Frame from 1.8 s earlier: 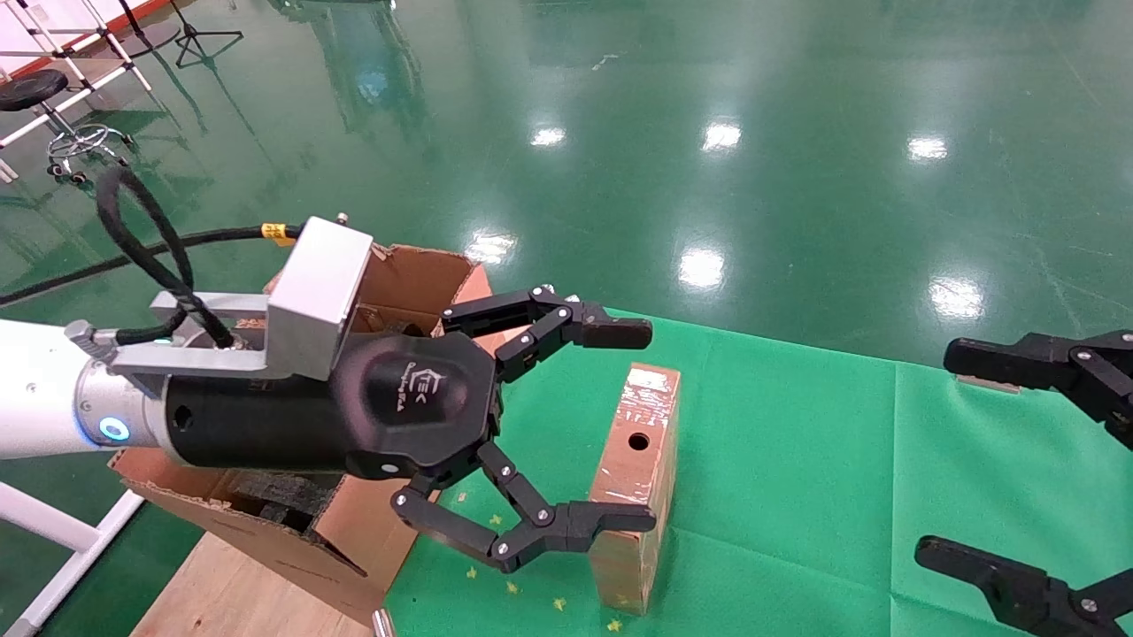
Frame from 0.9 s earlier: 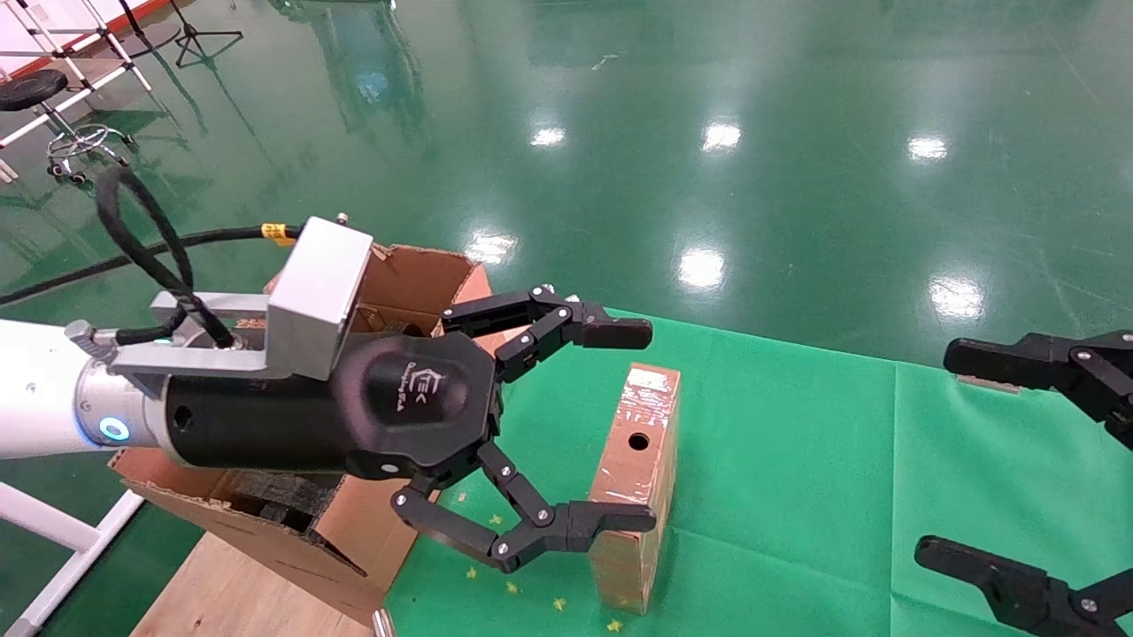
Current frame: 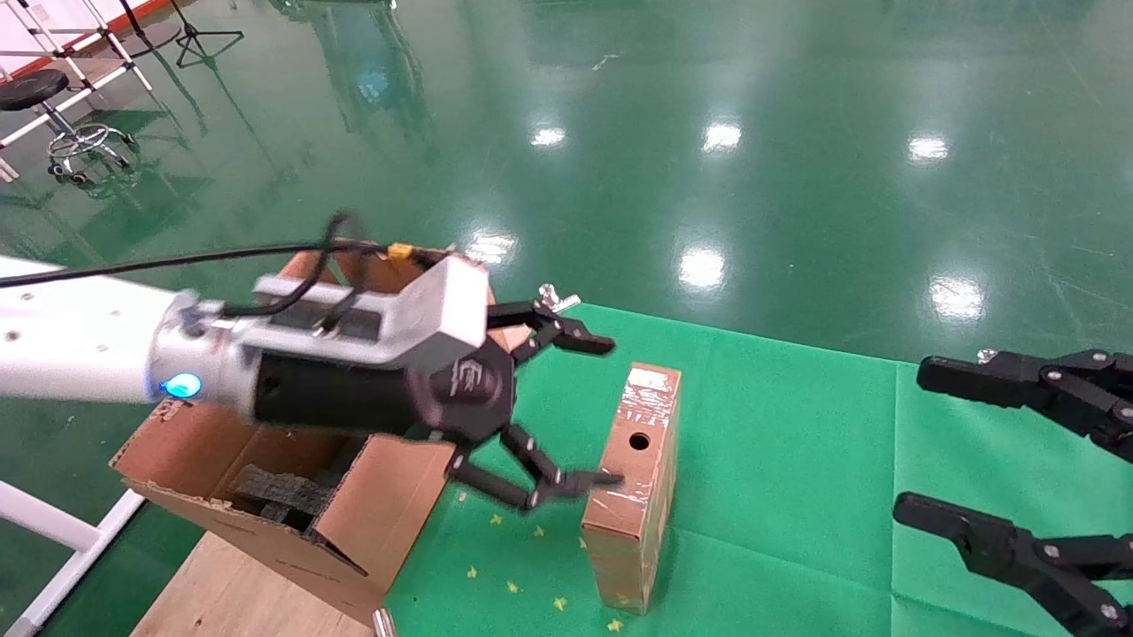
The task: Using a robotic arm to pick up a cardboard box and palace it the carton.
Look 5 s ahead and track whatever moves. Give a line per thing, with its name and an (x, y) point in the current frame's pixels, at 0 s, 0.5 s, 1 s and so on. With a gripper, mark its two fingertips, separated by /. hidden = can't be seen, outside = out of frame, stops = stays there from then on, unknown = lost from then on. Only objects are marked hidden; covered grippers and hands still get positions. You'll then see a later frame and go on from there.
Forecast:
small brown cardboard box: (632, 488) (632, 488) (632, 488) (632, 488) (632, 488) (630, 491) (627, 493) (583, 403) (427, 356) (290, 347) (274, 365)
robot's left gripper: (635, 464)/(630, 357) (668, 397)/(636, 326) (689, 445)/(635, 385) (683, 487)/(624, 431) (682, 499)/(624, 444) (681, 496)/(625, 444) (674, 487)/(633, 449) (598, 321)/(580, 307) (396, 152)/(379, 144) (310, 310)/(296, 301) (287, 333)/(274, 324)
robot's right gripper: (1096, 577)/(1111, 425) (1071, 523)/(1080, 456) (1068, 494)/(1070, 479) (1068, 491)/(1069, 482) (1068, 491)/(1070, 481) (1069, 504)/(1073, 470) (1080, 547)/(1093, 440) (1111, 596)/(1126, 417) (1124, 612)/outside stops

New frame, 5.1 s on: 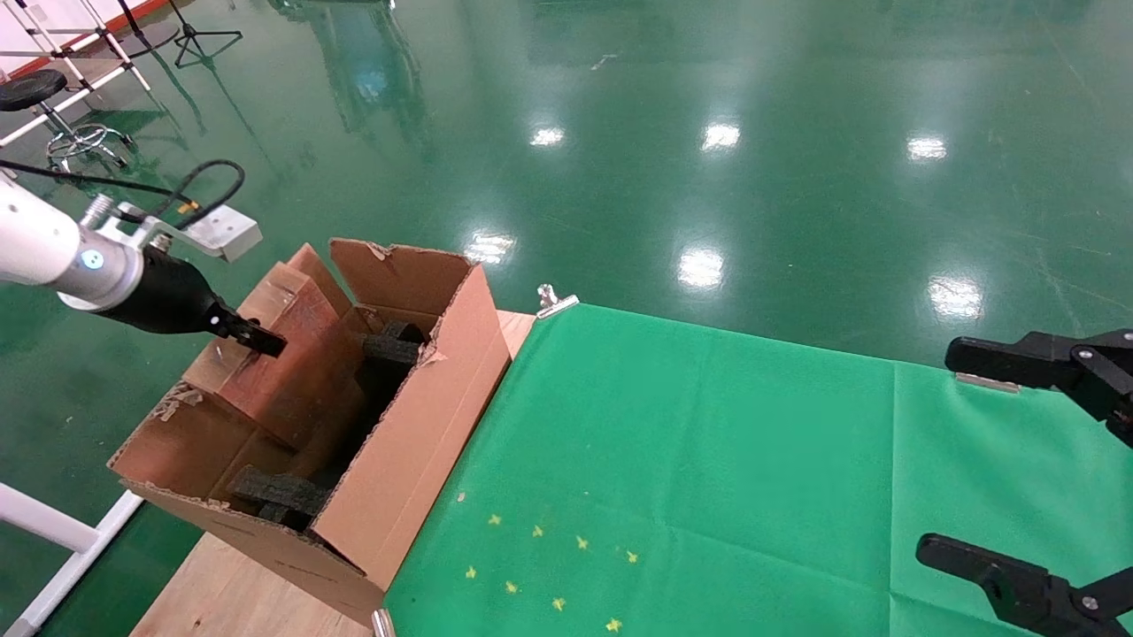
small brown cardboard box: (273, 363) (264, 393) (270, 408) (277, 422) (297, 436) (327, 450) stops
robot's left gripper: (285, 335)/(272, 326) (261, 360)/(249, 353) (266, 378)/(254, 372) (283, 413)/(271, 408) (289, 416)/(274, 410) (299, 408)/(269, 396) (352, 348)/(309, 336) (372, 322)/(330, 312) (430, 324)/(393, 305) (513, 337)/(484, 298) (582, 371)/(562, 303)

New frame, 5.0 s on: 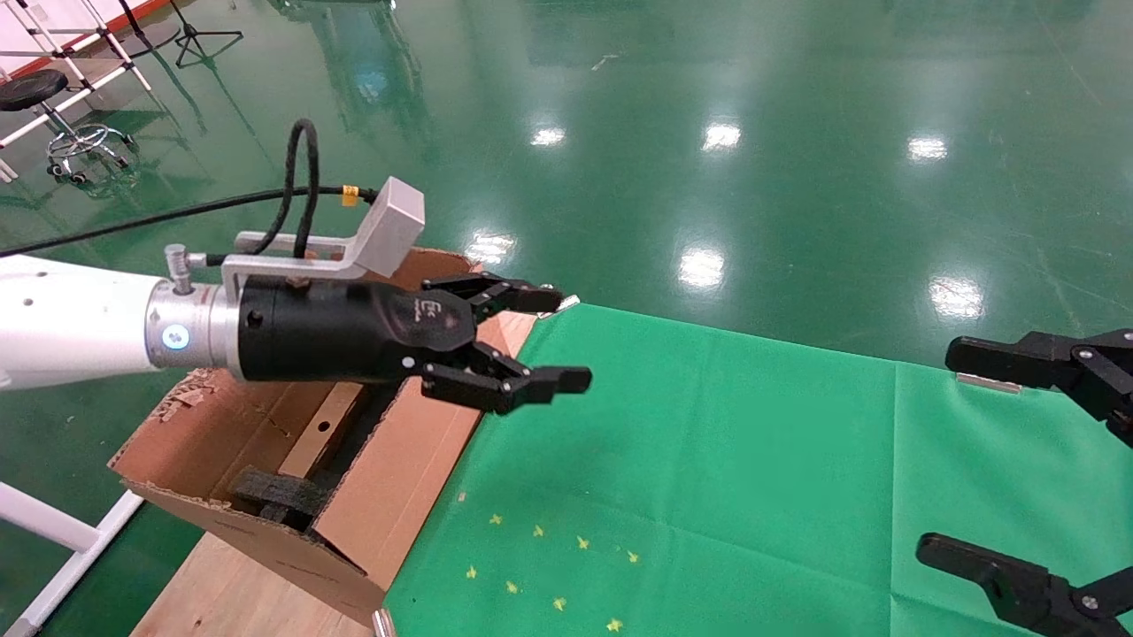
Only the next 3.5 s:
robot's left gripper: (582, 371)/(562, 303) (632, 449)/(625, 328) (648, 526)/(651, 359) (646, 513)/(647, 353) stops

